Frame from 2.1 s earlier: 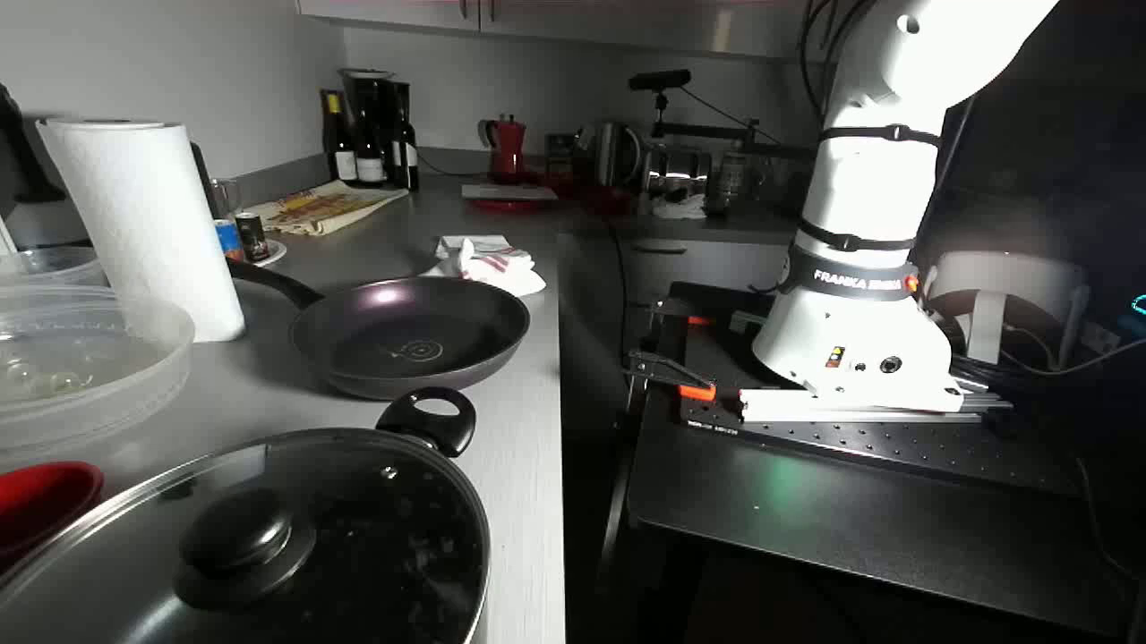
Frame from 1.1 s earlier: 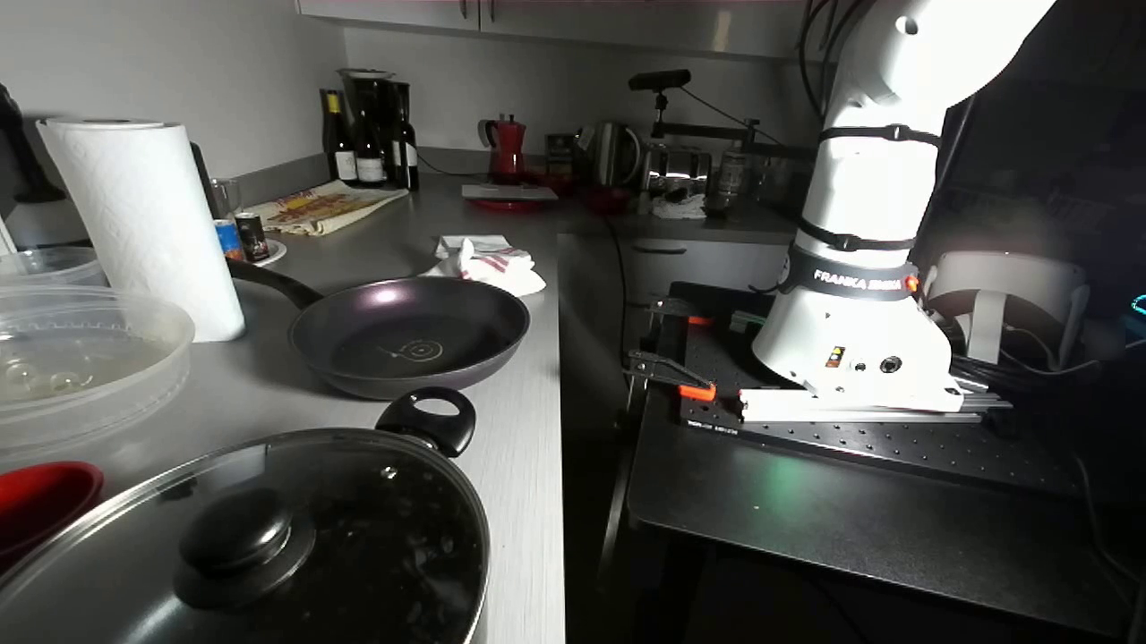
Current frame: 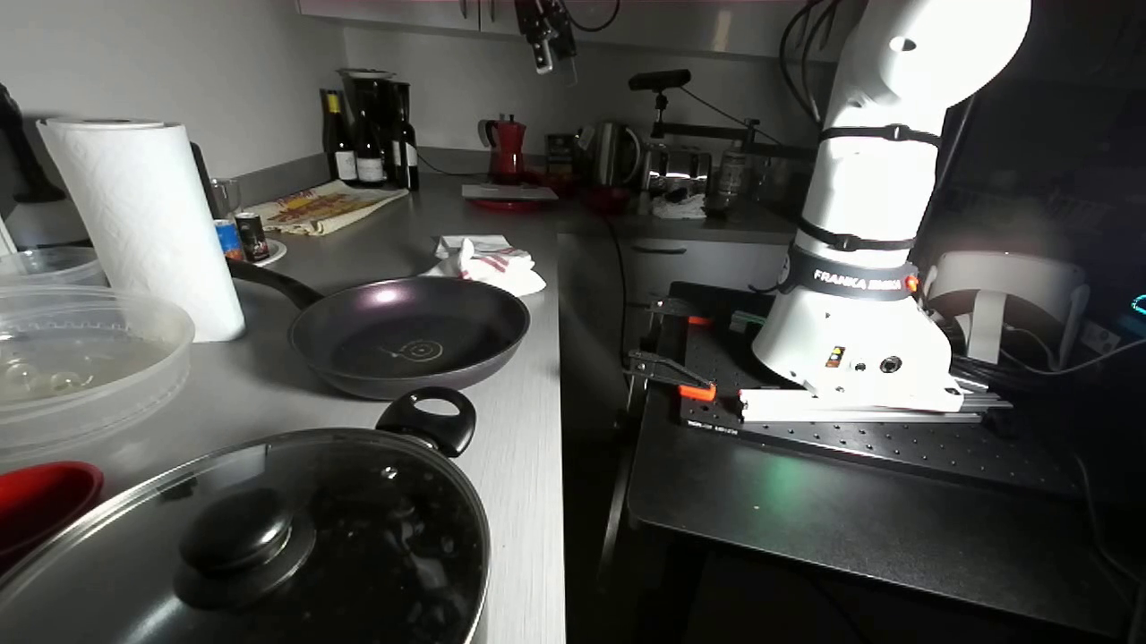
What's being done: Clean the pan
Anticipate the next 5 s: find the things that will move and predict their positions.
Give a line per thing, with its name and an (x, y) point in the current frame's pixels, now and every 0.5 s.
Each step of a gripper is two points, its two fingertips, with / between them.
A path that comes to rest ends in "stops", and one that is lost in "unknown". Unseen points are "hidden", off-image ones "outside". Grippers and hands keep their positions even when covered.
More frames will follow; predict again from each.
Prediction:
gripper: (570, 85)/(547, 76) (554, 110)/(530, 106) (532, 133)/(507, 133) (506, 161)/(481, 164) (484, 188)/(460, 195) (471, 217)/(446, 225) (469, 233)/(442, 243) (473, 246)/(446, 257) (484, 251)/(456, 261) (486, 257)/(457, 266) (478, 265)/(463, 269)

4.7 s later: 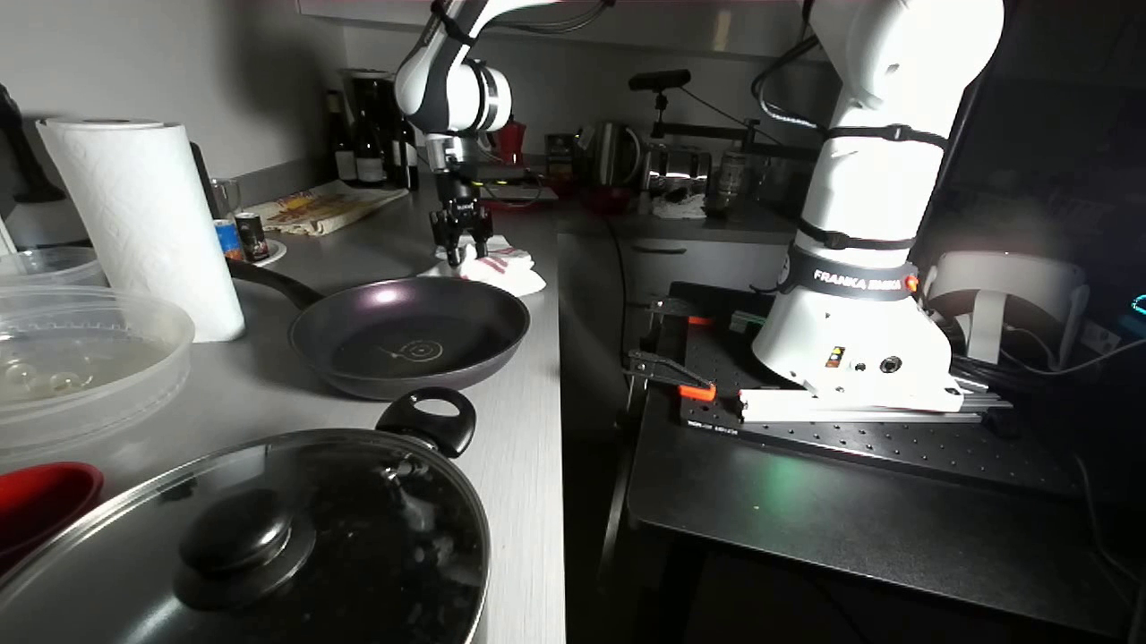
white towel with red stripes: (487, 272) (483, 272) (475, 270) (457, 252) (438, 231) (410, 209) (390, 214) (396, 243) (421, 279) (413, 302) (408, 318)
gripper: (482, 261)/(458, 268) (473, 267)/(467, 269) (466, 261)/(463, 262) (454, 233)/(451, 234) (440, 204)/(438, 204) (412, 173)/(410, 173) (385, 172)/(383, 173) (399, 201)/(398, 202) (419, 239)/(418, 240) (409, 274)/(409, 275) (408, 298)/(408, 299)

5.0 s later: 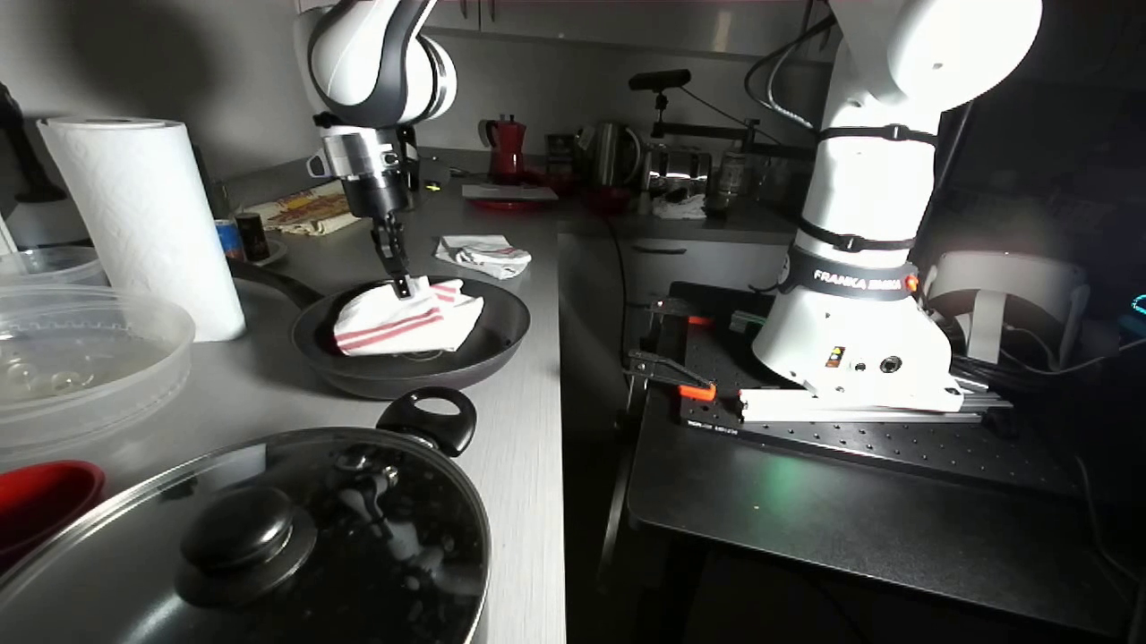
white towel with red stripes: (408, 318) (429, 311) (435, 308) (437, 318) (439, 328) (439, 338) (447, 345) (431, 339) (417, 319) (412, 314) (404, 320)
gripper: (408, 298)/(408, 299) (434, 309)/(434, 310) (435, 306)/(435, 307) (433, 309)/(434, 310) (433, 323)/(434, 325) (432, 341)/(435, 343) (436, 354)/(439, 356) (428, 345)/(430, 347) (405, 303)/(406, 305) (406, 306)/(407, 308) (396, 314)/(397, 316)

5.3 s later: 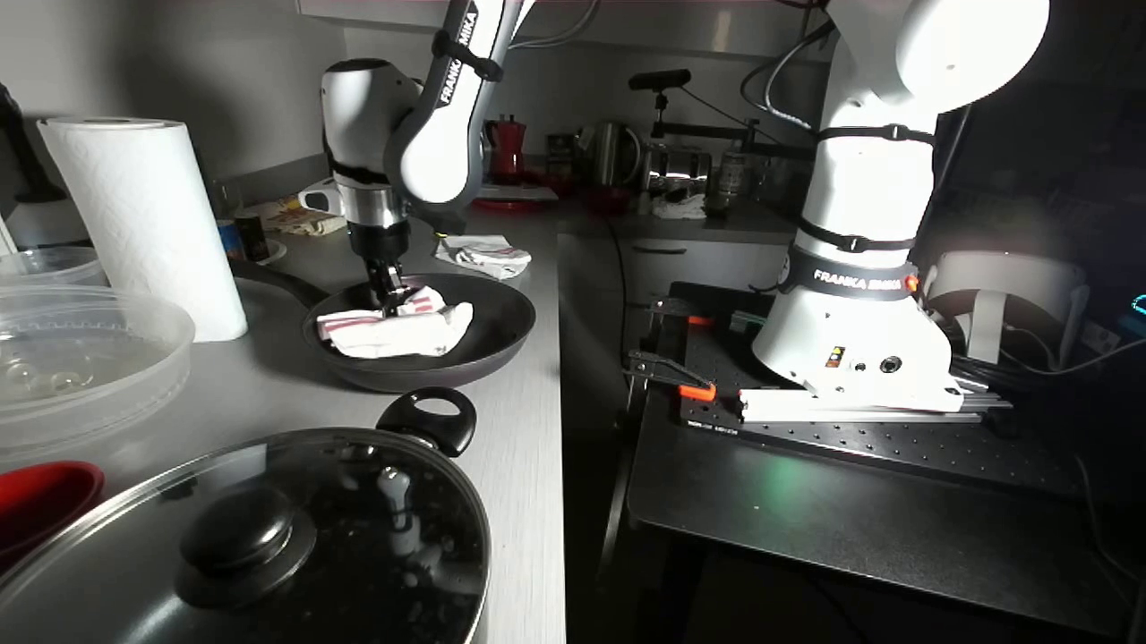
white towel with red stripes: (396, 327) (401, 335) (409, 341) (427, 337) (448, 318) (448, 312) (428, 284) (419, 241) (426, 240) (437, 250) (440, 256)
gripper: (388, 322)/(389, 323) (384, 338)/(386, 340) (398, 347)/(400, 349) (416, 335)/(418, 337) (443, 313)/(444, 315) (444, 307)/(445, 308) (424, 257)/(425, 258) (421, 203)/(420, 204) (432, 186)/(431, 187) (440, 227)/(439, 228) (441, 250)/(440, 251)

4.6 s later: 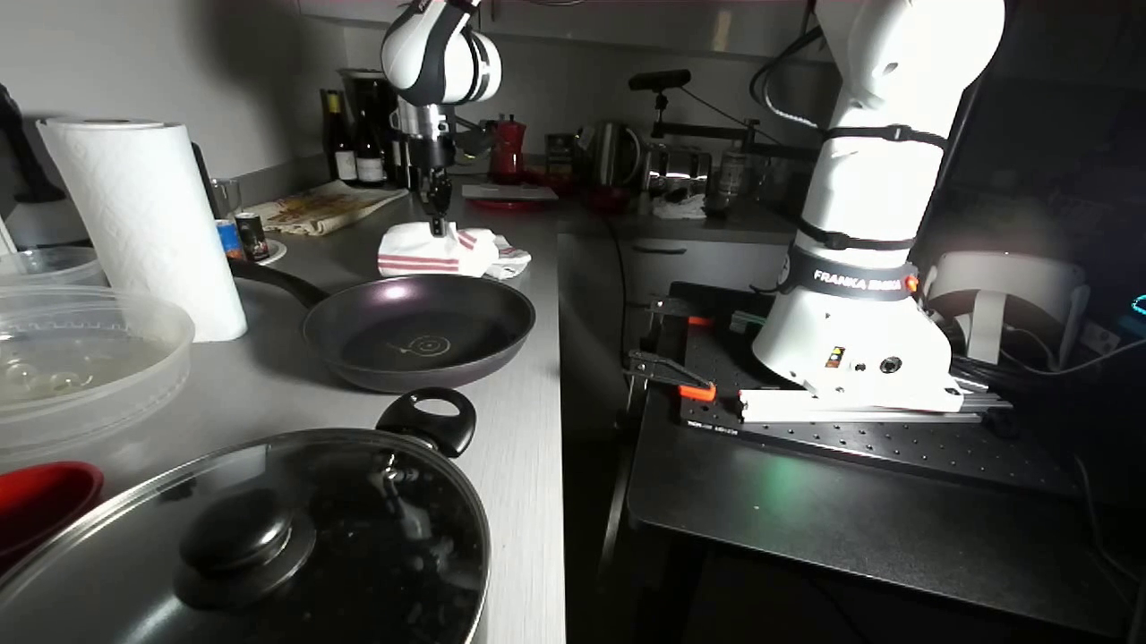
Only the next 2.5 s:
gripper: (441, 235)/(440, 236) (441, 251)/(440, 252) (441, 257)/(440, 258) (444, 254)/(436, 262) (446, 242)/(431, 256) (450, 229)/(435, 242)

